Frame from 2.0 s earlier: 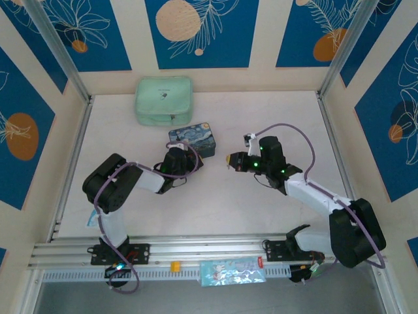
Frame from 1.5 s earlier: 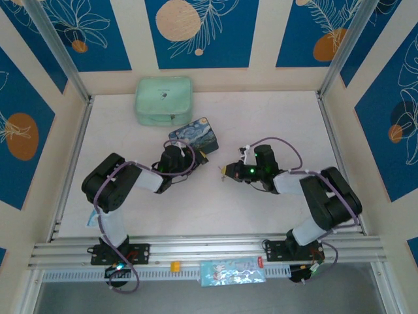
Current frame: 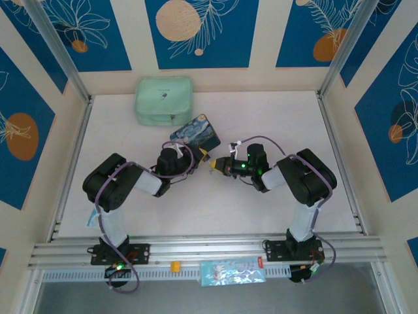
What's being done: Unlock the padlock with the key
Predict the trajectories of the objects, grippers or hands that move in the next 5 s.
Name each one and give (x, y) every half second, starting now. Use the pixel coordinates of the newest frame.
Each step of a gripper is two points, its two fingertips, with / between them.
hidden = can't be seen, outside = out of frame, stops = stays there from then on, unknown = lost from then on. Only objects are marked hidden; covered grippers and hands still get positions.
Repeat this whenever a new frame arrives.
Starry Night tin box: (195, 137) (194, 135) (192, 134) (193, 135) (192, 135) (189, 134) (189, 133) (187, 133) (186, 131) stops
small black padlock: (206, 157) (205, 156) (203, 154) (204, 154) (203, 154) (201, 152) (201, 152) (200, 150) (199, 147) (197, 144) (198, 144)
small silver keys: (211, 169) (209, 167) (208, 165) (207, 163) (206, 161) (204, 158) (204, 157) (202, 156) (202, 153) stops
robot's left gripper: (205, 154)/(206, 153) (204, 153)/(205, 152) (203, 151)/(203, 150) (204, 152)/(204, 151) (204, 152)/(205, 151) (201, 150)/(201, 149) (201, 149)/(201, 148) (200, 148)/(200, 147) (199, 145)/(199, 144) stops
robot's right gripper: (211, 164)/(212, 164) (210, 162)/(210, 162) (209, 161)/(209, 161) (208, 159)/(208, 159) (209, 157)/(209, 157) (206, 155)/(206, 155) (205, 154)/(205, 155) (205, 152)/(205, 152) (205, 149)/(205, 149) (202, 145)/(202, 145) (204, 144)/(203, 147)

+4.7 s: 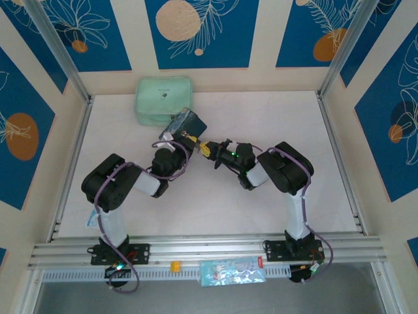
Starry Night tin box: (183, 130) (187, 129) (193, 130) (197, 132) (198, 132) (198, 132) (197, 129) (193, 119) (189, 113) (195, 126) (200, 139)
small black padlock: (196, 143) (200, 145) (206, 148) (210, 151) (210, 151) (208, 149) (205, 145) (202, 139) (199, 132) (203, 143) (207, 154)
small silver keys: (199, 148) (204, 151) (210, 155) (214, 157) (214, 158) (212, 155) (209, 151) (205, 146) (203, 140) (207, 151) (212, 162)
robot's left gripper: (196, 141)/(196, 140) (201, 145)/(201, 144) (206, 145)/(207, 144) (210, 148)/(210, 148) (210, 148)/(210, 148) (210, 148)/(210, 147) (206, 142)/(206, 141) (203, 137)/(203, 137) (198, 127)/(198, 126) (198, 135)/(199, 135) (206, 151)/(206, 150)
robot's right gripper: (201, 145)/(201, 145) (207, 147)/(206, 152) (213, 147)/(214, 156) (218, 148)/(221, 154) (214, 152)/(216, 156) (215, 155)/(215, 155) (210, 149)/(210, 149) (208, 144)/(208, 144) (203, 132)/(203, 133) (204, 138)/(203, 145) (216, 147)/(218, 156)

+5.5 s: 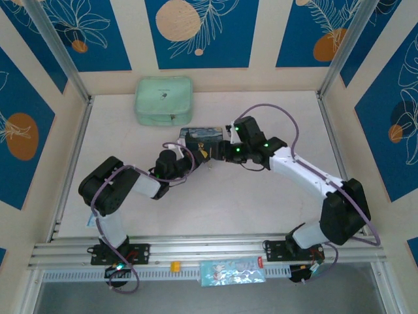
small black padlock: (206, 157) (202, 173) (202, 173) hidden hidden hidden hidden hidden hidden hidden hidden
small silver keys: (209, 166) (207, 179) (208, 179) hidden hidden hidden hidden hidden hidden hidden (197, 171)
robot's left gripper: (205, 155)/(206, 154) (202, 170)/(203, 169) (199, 171)/(206, 165) (180, 169)/(188, 160) (159, 164)/(168, 153) (159, 168)/(168, 156) (162, 169)/(170, 157) (163, 168)/(171, 156) stops
robot's right gripper: (213, 154)/(223, 155) (217, 161)/(228, 162) (216, 161)/(226, 162) (200, 174)/(210, 171) (197, 179)/(205, 173) (202, 175)/(207, 170) (202, 174)/(206, 170) (205, 170)/(206, 169) (203, 170)/(203, 169) (201, 171)/(201, 170) (194, 165)/(194, 164)

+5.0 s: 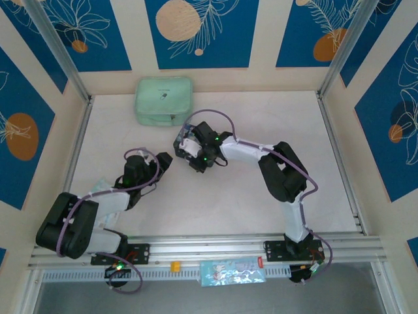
small black padlock: hidden hidden (190, 165) (190, 165) (189, 165) (185, 167) (180, 173) (175, 186) (171, 196) stops
small silver keys: (197, 171) (196, 171) (195, 171) (196, 170) (195, 169) (191, 171) (187, 180) (179, 193) (173, 203) stops
robot's left gripper: (164, 166)/(170, 157) (181, 163)/(184, 158) (188, 158)/(188, 157) (189, 155)/(189, 155) (186, 159)/(186, 159) (182, 162)/(182, 162) (176, 166)/(176, 166) (164, 192)/(164, 192) (169, 188)/(171, 187) (155, 176)/(170, 170) (121, 144)/(146, 140)
robot's right gripper: (194, 165)/(194, 164) (193, 166)/(193, 165) (191, 166)/(192, 165) (191, 166)/(195, 162) (194, 158)/(200, 154) (207, 151)/(216, 148) (212, 150)/(233, 146) (215, 152)/(237, 149) (217, 151)/(239, 148) (235, 148)/(258, 147) (273, 149)/(295, 154)

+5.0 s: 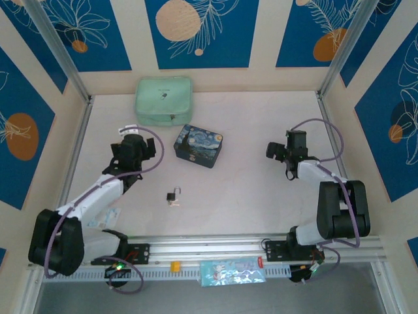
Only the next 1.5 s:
robot's left gripper: (121, 144)/(146, 140) (118, 149)/(141, 148) (114, 150)/(138, 149) (122, 147)/(144, 147)
robot's right gripper: (273, 149)/(295, 154) (266, 143)/(287, 144) stops

